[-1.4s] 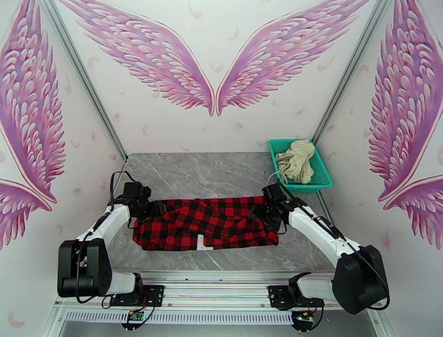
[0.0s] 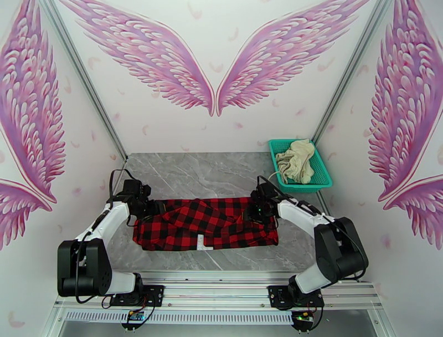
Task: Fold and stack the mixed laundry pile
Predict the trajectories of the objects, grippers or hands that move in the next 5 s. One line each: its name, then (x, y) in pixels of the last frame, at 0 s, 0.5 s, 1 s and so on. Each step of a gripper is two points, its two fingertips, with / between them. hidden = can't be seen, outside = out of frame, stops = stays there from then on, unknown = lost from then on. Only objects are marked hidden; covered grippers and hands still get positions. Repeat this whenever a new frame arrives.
right gripper: (244, 217)/(250, 221) (244, 206)/(248, 209) (244, 194)/(247, 198) (244, 183)/(245, 186) (244, 188)/(250, 200) (242, 195)/(248, 211) (248, 194)/(249, 210) (250, 198)/(251, 210) (253, 192)/(260, 207) (250, 199)/(258, 210) (243, 209)/(250, 216)

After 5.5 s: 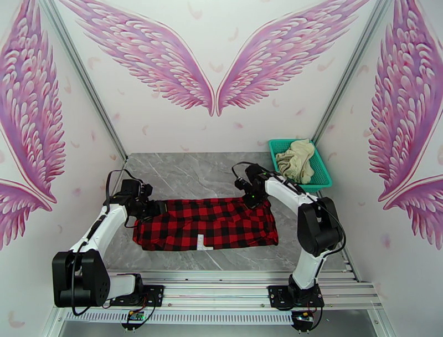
red and black plaid shirt: (206, 224) (206, 223) (206, 224) (206, 224) (207, 223) (207, 223) (207, 223) (208, 219) (209, 210) (208, 205) (204, 212)
left gripper: (167, 208)/(158, 216) (167, 206)/(158, 214) (169, 206)/(160, 214) (180, 202)/(171, 209) (172, 206)/(166, 211) (170, 198)/(162, 206) (156, 215)/(151, 222) (156, 217)/(154, 218) (169, 185)/(167, 186) (178, 160)/(176, 162) (179, 159)/(175, 163)
right gripper: (247, 205)/(249, 207) (253, 198)/(255, 200) (250, 203)/(255, 207) (246, 202)/(255, 205) (248, 207)/(259, 210) (250, 199)/(260, 203) (248, 198)/(259, 202) (244, 204)/(254, 207) (241, 213)/(247, 215) (236, 223)/(239, 224) (225, 230)/(231, 232)

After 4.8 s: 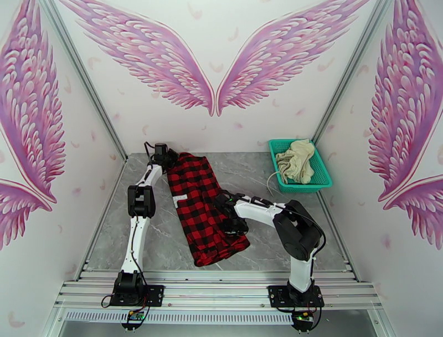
red and black plaid shirt: (204, 212) (204, 212) (204, 212) (208, 210) (214, 210) stops
left gripper: (177, 158)/(176, 160) (181, 160)/(174, 166) (186, 165)/(179, 172) (197, 169)/(193, 172) (211, 168)/(205, 173) (214, 160)/(205, 167) (198, 192)/(187, 200) (189, 232)/(175, 242) (191, 245)/(177, 255) (192, 246)/(182, 253) (192, 242)/(187, 247)
right gripper: (226, 233)/(229, 234) (225, 226)/(233, 228) (226, 220)/(233, 221) (230, 214)/(234, 215) (236, 218)/(243, 221) (238, 230)/(253, 235) (237, 245)/(255, 253) (237, 251)/(254, 259) (236, 252)/(252, 259) (236, 250)/(248, 256) (235, 247)/(242, 251)

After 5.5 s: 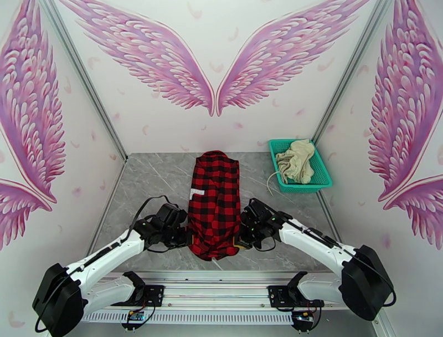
red and black plaid shirt: (215, 207) (215, 196) (215, 184) (215, 182) (215, 181) (215, 181) (215, 181) (215, 181) (215, 181) (216, 183) (217, 184)
left gripper: (192, 239)/(192, 241) (192, 214)/(192, 216) (192, 190)/(192, 192) (195, 176)/(195, 178) (197, 172)/(196, 174) (195, 170)/(190, 175) (193, 168)/(183, 175) (192, 181)/(181, 189) (192, 193)/(183, 201) (190, 195)/(180, 202) (195, 187)/(185, 194)
right gripper: (234, 243)/(236, 245) (235, 217)/(236, 220) (235, 192)/(237, 194) (234, 180)/(235, 182) (233, 178)/(235, 181) (233, 184)/(240, 189) (233, 189)/(245, 198) (231, 193)/(244, 200) (231, 199)/(241, 206) (235, 206)/(245, 214) (234, 199)/(244, 206)

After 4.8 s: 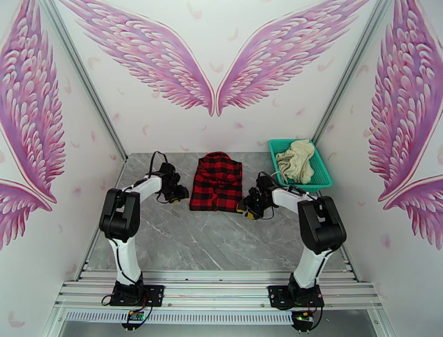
red and black plaid shirt: (217, 184) (217, 184) (217, 184) (217, 184) (217, 184) (218, 188) (218, 193) (218, 198) (218, 191) (218, 185) (218, 183)
left gripper: (188, 193)/(177, 201) (203, 179)/(194, 185) (209, 182)/(200, 187) (197, 171)/(187, 177) (193, 201)/(180, 209) (193, 208)/(184, 215) (193, 214)/(188, 218) (193, 219)/(192, 222) (192, 202)/(192, 204) (195, 173)/(194, 175) (197, 166)/(196, 168)
right gripper: (237, 209)/(249, 218) (230, 187)/(239, 193) (229, 186)/(237, 191) (237, 191)/(251, 198) (236, 204)/(249, 215) (237, 210)/(247, 219) (239, 217)/(245, 223) (241, 224)/(243, 226) (242, 205)/(244, 207) (239, 177)/(240, 179) (236, 170)/(237, 173)

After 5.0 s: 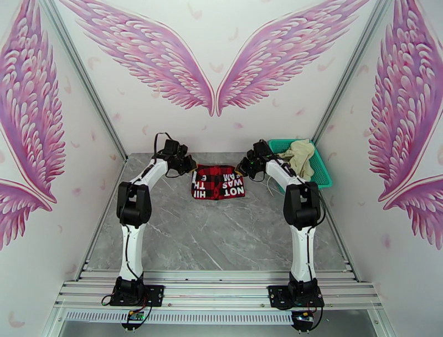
left gripper: (197, 166)/(196, 168) (198, 160)/(193, 167) (188, 150)/(180, 160) (208, 159)/(200, 166) (208, 165)/(201, 172) (193, 159)/(186, 167) (176, 168)/(168, 177) (173, 178)/(166, 187) (177, 177)/(170, 187) (186, 177)/(181, 187) (195, 177)/(191, 187)
right gripper: (235, 170)/(237, 173) (235, 165)/(240, 171) (239, 160)/(247, 168) (227, 165)/(235, 171) (230, 168)/(236, 175) (216, 172)/(223, 179) (200, 185)/(206, 186) (198, 197)/(201, 190) (199, 195)/(200, 188) (200, 194)/(200, 188) (201, 192)/(201, 187)

